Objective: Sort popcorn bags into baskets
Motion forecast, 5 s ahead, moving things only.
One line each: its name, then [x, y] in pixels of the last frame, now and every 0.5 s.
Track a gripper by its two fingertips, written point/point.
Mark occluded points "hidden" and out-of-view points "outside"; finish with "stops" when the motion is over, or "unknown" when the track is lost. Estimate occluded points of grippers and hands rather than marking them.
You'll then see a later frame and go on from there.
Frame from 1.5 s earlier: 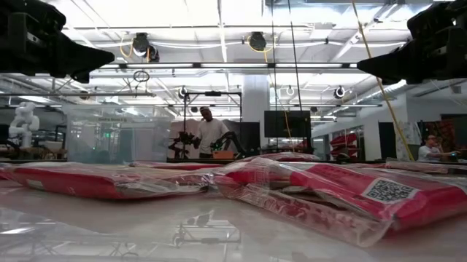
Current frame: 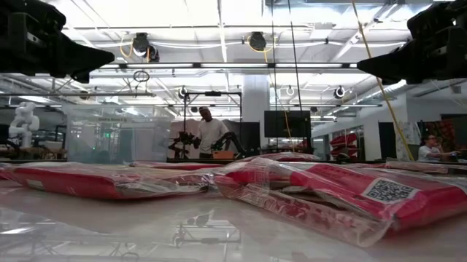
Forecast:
robot's left gripper: [114, 58]/[113, 57] [114, 58]/[113, 57] [114, 58]/[113, 57] [115, 58]/[113, 57] [110, 14]/[109, 12] outside outside [115, 28]/[114, 27] [111, 45]/[110, 44] [101, 48]/[97, 42] [43, 94]/[27, 86]
robot's right gripper: [361, 76]/[360, 77] [361, 76]/[360, 77] [361, 75]/[359, 75] [360, 68]/[359, 69] [360, 67]/[359, 69] [360, 68]/[359, 70] [360, 69]/[359, 70] [358, 68]/[357, 70] outside/[350, 2] [286, 13]/[286, 15] [278, 57]/[278, 58]

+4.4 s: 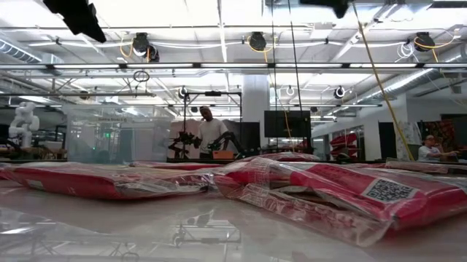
red popcorn bag: [62, 167] [62, 167] [62, 167] [62, 167] [62, 167] [71, 156] [87, 136] [92, 127] [98, 118] [119, 118] [163, 102]
robot's left gripper: [105, 45]/[103, 41] [51, 85]/[34, 75] [11, 134]/outside [29, 153]/outside [25, 176]/[7, 187] [50, 144]/[49, 144] [73, 92]/[73, 92] [76, 84]/[76, 84] [81, 80]/[81, 80] [95, 73]/[93, 72] [105, 60]/[110, 57]
robot's right gripper: [296, 2]/[296, 4] [276, 51]/[276, 53] [276, 66]/[276, 68] [280, 71]/[280, 73] [281, 73]/[280, 74] [262, 71]/[262, 73] [179, 92]/[182, 93] [123, 90]/[138, 91] [115, 100]/[120, 100] [126, 101]/[127, 101] [179, 89]/[180, 88]

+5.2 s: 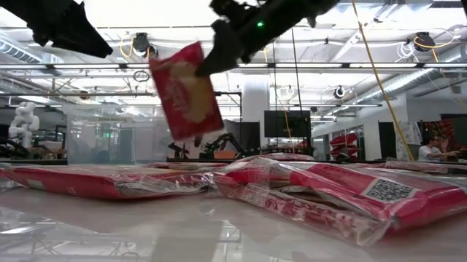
red popcorn bag: [186, 92] [214, 51] [215, 22] [207, 7] [206, 1] [204, 4] [194, 5] [167, 16] [135, 69] [122, 104] [123, 119]
robot's left gripper: [108, 56]/[114, 54] [137, 60]/[142, 57] [179, 36]/[183, 32] [166, 32]/[166, 25] [184, 18]/[185, 7] [184, 10]/[184, 8] outside [141, 12]/[141, 12] [116, 64]/[116, 65] [112, 91]/[112, 91] [110, 105]/[110, 105]
robot's right gripper: [200, 70]/[200, 70] [231, 37]/[231, 37] [233, 12]/[233, 12] outside outside outside [225, 5]/[226, 11] [220, 32]/[222, 39] [219, 40]/[222, 45] [219, 41]/[222, 46] [223, 50]/[225, 55]

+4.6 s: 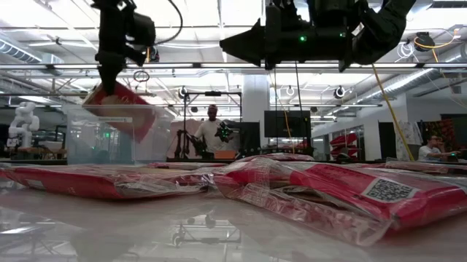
red popcorn bag: [120, 110] [124, 121] [124, 136] [121, 153] [119, 162] stops
red popcorn bag: [274, 159] [274, 159] [274, 159] [274, 159] [274, 159] [274, 159] [274, 159] [274, 159] [273, 159] [261, 151] [261, 126]
robot's left gripper: [109, 96]/[109, 96] [113, 107]/[113, 107] [111, 117]/[110, 117] [107, 116]/[107, 118] [146, 84]/[147, 84] [164, 58]/[164, 57] [173, 69]/[172, 69] [199, 82]/[198, 81] [208, 99]/[208, 100] [208, 102]/[209, 103] [208, 98]/[208, 98]
robot's right gripper: [220, 44]/[223, 49] [223, 50]/[225, 54] [223, 50]/[225, 54] [223, 50]/[225, 54] [224, 67]/[226, 71] [246, 88]/[248, 93] [278, 118]/[277, 114] [289, 150]/[285, 139] [284, 166]/[278, 154] [270, 156]/[269, 154] [264, 85]/[264, 85]

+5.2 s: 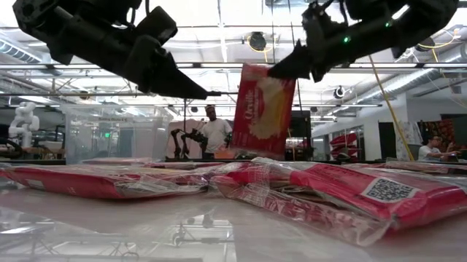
red popcorn bag: [263, 111] [272, 108] [258, 71] [255, 54] [254, 48] [253, 49] [252, 51] [225, 62] [180, 84] [164, 102] [166, 104]
robot's left gripper: [208, 96]/[208, 95] [205, 97]/[206, 92] [209, 84]/[210, 78] [220, 66]/[222, 58] [223, 59]/[223, 55] [225, 71]/[225, 63] [236, 91]/[237, 87] [197, 97]/[196, 97] [134, 107]/[134, 107] [126, 110]/[126, 110] [129, 110]/[127, 109]
robot's right gripper: [268, 69]/[268, 69] [270, 60]/[270, 60] [265, 21]/[265, 21] [265, 8]/[265, 8] outside [255, 0]/[255, 0] [255, 2]/[255, 2] [254, 26]/[255, 31] [232, 17]/[236, 26] [199, 71]/[205, 77] [184, 96]/[186, 98]

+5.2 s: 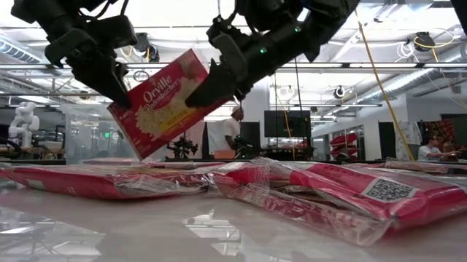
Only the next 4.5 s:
red popcorn bag: [166, 104] [175, 105] [175, 112] [167, 104] [146, 82] [137, 94] [128, 106] [121, 120] [118, 144] [117, 158]
robot's left gripper: [134, 108]/[130, 107] [162, 66]/[157, 58] [166, 96]/[160, 95] [165, 97]/[164, 97] [136, 60]/[135, 60] [131, 55]/[131, 56] [122, 89]/[121, 90] [120, 102]/[119, 103] [125, 103]/[125, 105] [149, 76]/[149, 76]
robot's right gripper: [188, 102]/[188, 102] [199, 103]/[199, 104] [196, 115]/[196, 116] [194, 108]/[195, 109] [221, 74]/[223, 78] [255, 92]/[255, 96] [256, 85]/[255, 89] [255, 83]/[255, 87] [256, 81]/[255, 85] [256, 90]/[257, 95]

